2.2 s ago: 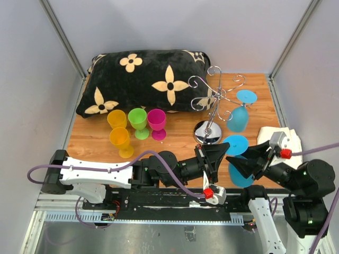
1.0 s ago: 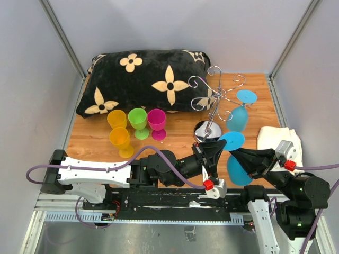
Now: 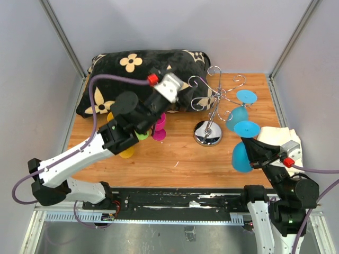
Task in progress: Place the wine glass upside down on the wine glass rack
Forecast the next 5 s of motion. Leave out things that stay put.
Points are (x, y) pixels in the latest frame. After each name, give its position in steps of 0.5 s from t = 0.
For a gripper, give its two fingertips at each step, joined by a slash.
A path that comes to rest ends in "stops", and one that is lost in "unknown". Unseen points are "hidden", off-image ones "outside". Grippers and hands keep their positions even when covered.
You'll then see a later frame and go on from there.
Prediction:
blue wine glass: (244, 149) (250, 142) (249, 142) (246, 140) (239, 137) (233, 133) (229, 130) (221, 130) (215, 128) (210, 125) (209, 127)
blue wine glass: (240, 113) (240, 113) (239, 112) (239, 112) (238, 115) (237, 117) (234, 115) stops
robot's left gripper: (178, 70)/(197, 86) (180, 73)/(196, 82) (181, 76)/(191, 80) (186, 79)/(193, 81) (189, 79)/(190, 79) (188, 79)/(189, 79) (185, 78)/(186, 78) stops
robot's right gripper: (244, 135)/(245, 134) (255, 127)/(256, 127) (254, 127)/(255, 127) (249, 126)/(250, 125) (241, 123)/(242, 122) (233, 121)/(234, 121) (229, 119)/(230, 119) (219, 120)/(220, 119) (214, 116)/(215, 115) (207, 116)/(208, 115) (205, 118)/(206, 117)

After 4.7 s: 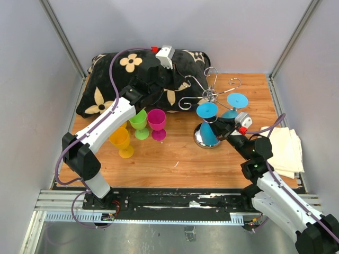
blue wine glass: (209, 125) (209, 128) (215, 129) (211, 127) (209, 128) (216, 126) (222, 125) stops
blue wine glass: (231, 115) (232, 114) (233, 114) (233, 113) (230, 115) (236, 113) (240, 110) stops
robot's left gripper: (184, 78)/(184, 78) (183, 78)/(183, 78) (183, 78)/(183, 78) (183, 78)/(184, 78) (184, 79)/(184, 79) (184, 80)/(188, 80) (182, 78)/(189, 79) (171, 72)/(181, 74) (144, 111)/(157, 115) (122, 126)/(141, 125) (114, 133)/(133, 130)
robot's right gripper: (206, 116)/(207, 115) (206, 120)/(207, 119) (213, 119)/(214, 118) (211, 122)/(216, 118) (214, 130)/(224, 122) (230, 137)/(248, 129) (241, 144)/(261, 143) (250, 150)/(271, 153) (256, 150)/(279, 155) (243, 112)/(263, 114) (218, 94)/(231, 94)

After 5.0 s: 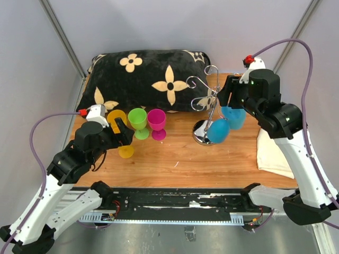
blue wine glass: (222, 125) (222, 125) (223, 125) (239, 119) (236, 115) (233, 113) stops
blue wine glass: (239, 110) (239, 110) (240, 109) (241, 100) (232, 94) stops
robot's left gripper: (114, 133)/(133, 130) (114, 135)/(134, 133) (115, 136)/(134, 136) (118, 136)/(137, 138) (119, 135)/(137, 137) (120, 134)/(139, 136) (113, 132)/(133, 131) (108, 131)/(128, 128) (105, 132)/(125, 129) stops
robot's right gripper: (219, 94)/(232, 94) (215, 86)/(225, 86) (218, 85)/(221, 85) (220, 85)/(220, 85) (216, 84)/(217, 84) (213, 84)/(229, 73) (237, 108)/(259, 100) (227, 153)/(244, 141) (223, 156)/(240, 144) (196, 157)/(209, 145) (167, 165)/(178, 149)

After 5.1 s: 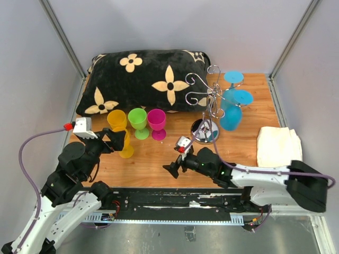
yellow wine glass: (121, 141) (121, 141) (121, 141) (121, 141) (121, 141) (121, 139) (127, 151) (135, 163) (157, 170) (187, 160) (204, 154)
robot's left gripper: (105, 131)/(124, 130) (106, 132)/(125, 131) (102, 133)/(121, 131) (100, 133)/(119, 130) (96, 133)/(114, 130) (93, 133)/(112, 129) (91, 133)/(110, 128) (89, 134)/(108, 128) (101, 131)/(117, 128) (135, 139)/(145, 137) (164, 146)/(171, 146)
robot's right gripper: (163, 165)/(174, 149) (134, 162)/(144, 145) (121, 154)/(131, 138) (116, 153)/(126, 137) (113, 148)/(124, 133) (113, 144)/(123, 132) (119, 151)/(128, 138) (128, 172)/(135, 157) (147, 176)/(155, 160) (173, 161)/(185, 145) (186, 154)/(200, 140)

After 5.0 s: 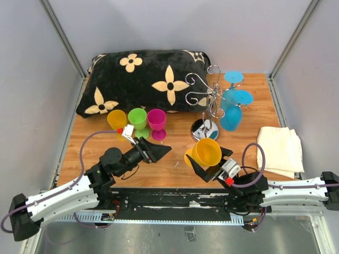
yellow wine glass: (204, 153) (200, 155) (200, 155) (200, 155) (199, 155) (180, 139) (165, 139) (163, 147) (167, 157) (174, 167) (179, 170)
robot's left gripper: (163, 146)/(170, 146) (177, 150)/(181, 150) (184, 156)/(187, 156) (186, 156)/(187, 156) (179, 151)/(179, 151) (154, 132)/(154, 132) (139, 130)/(139, 130) (143, 133)/(143, 134) (152, 140)/(152, 140) (169, 153)/(169, 153) (172, 151)/(172, 152)
robot's right gripper: (186, 154)/(201, 139) (182, 156)/(195, 141) (182, 156)/(196, 140) (184, 156)/(198, 140) (182, 162)/(197, 142) (184, 171)/(197, 151) (191, 179)/(206, 167) (196, 189)/(211, 180) (198, 177)/(214, 168) (179, 172)/(190, 161) (175, 164)/(182, 159)

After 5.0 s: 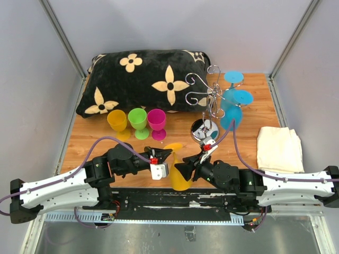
yellow wine glass: (179, 170) (179, 172) (178, 173) (179, 174) (180, 173) (184, 170) (191, 169) (198, 164) (199, 154) (217, 146) (228, 140)
robot's left gripper: (172, 151)/(172, 152) (173, 153)/(173, 153) (173, 154)/(173, 154) (174, 155)/(174, 155) (174, 154)/(174, 154) (169, 146)/(170, 151) (160, 121)/(170, 135) (153, 90)/(171, 99) (160, 90)/(177, 98) (167, 90)/(183, 99) (178, 87)/(189, 92)
robot's right gripper: (175, 164)/(182, 159) (174, 162)/(179, 160) (170, 164)/(177, 161) (171, 163)/(177, 160) (174, 160)/(176, 159) (177, 156)/(179, 155) (184, 157)/(185, 156) (193, 159)/(194, 157) (191, 148)/(192, 146) (215, 143)/(217, 141) (231, 126)/(233, 125)

